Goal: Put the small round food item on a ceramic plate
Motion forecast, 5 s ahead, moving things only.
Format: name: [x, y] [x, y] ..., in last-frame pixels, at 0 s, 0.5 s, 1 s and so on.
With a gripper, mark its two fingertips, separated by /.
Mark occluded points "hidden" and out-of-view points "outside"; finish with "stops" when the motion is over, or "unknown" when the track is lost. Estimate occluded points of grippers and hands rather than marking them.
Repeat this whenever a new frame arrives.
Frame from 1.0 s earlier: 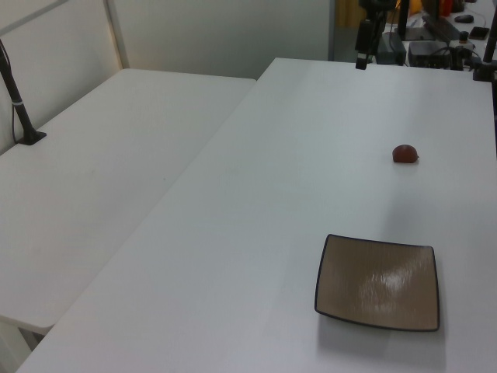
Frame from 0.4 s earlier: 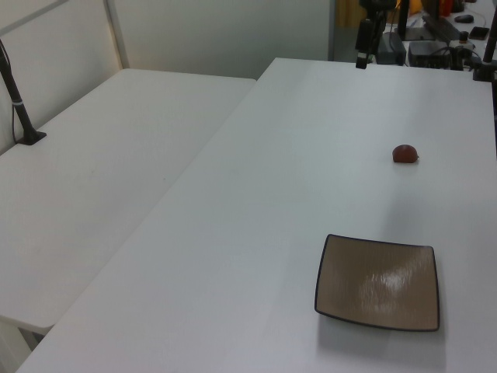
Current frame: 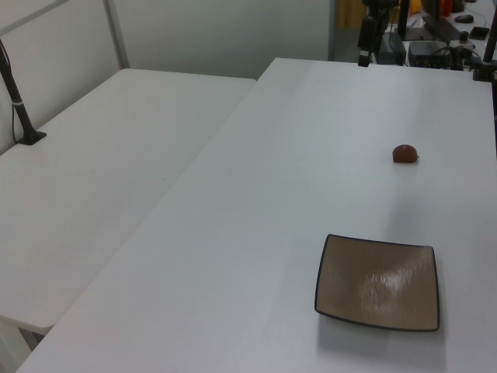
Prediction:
small round reddish-brown food item: [405, 154] [405, 154] [405, 154] [405, 154] [405, 154] [405, 154] [405, 154] [402, 146] [394, 116] [389, 83] [392, 116]
gripper: [374, 54]/[364, 68] [391, 67]/[382, 83] [421, 84]/[417, 101] [421, 105]/[417, 121] [416, 122]/[415, 139] [411, 134]/[411, 152] [408, 145]/[409, 160] [405, 153]/[405, 159] [395, 117]/[396, 122] [390, 81]/[392, 85] [395, 111]/[398, 116]

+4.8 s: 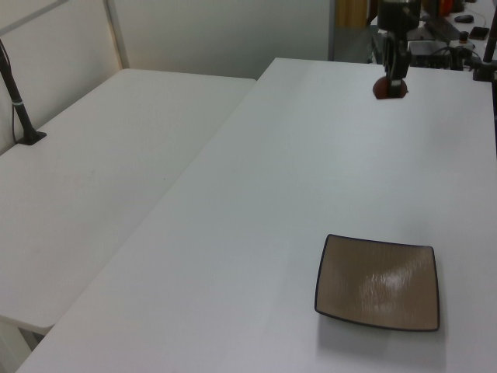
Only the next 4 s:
small round reddish-brown food item: [390, 88] [396, 165] [396, 231] [386, 268] [378, 280] stops
gripper: [391, 96]/[394, 100] [405, 154]/[409, 162] [402, 236]/[405, 246] [385, 271]/[387, 281] [381, 276]/[384, 295] [360, 226]/[359, 255] [370, 93]/[357, 113] [391, 45]/[374, 58] [375, 50]/[370, 64]

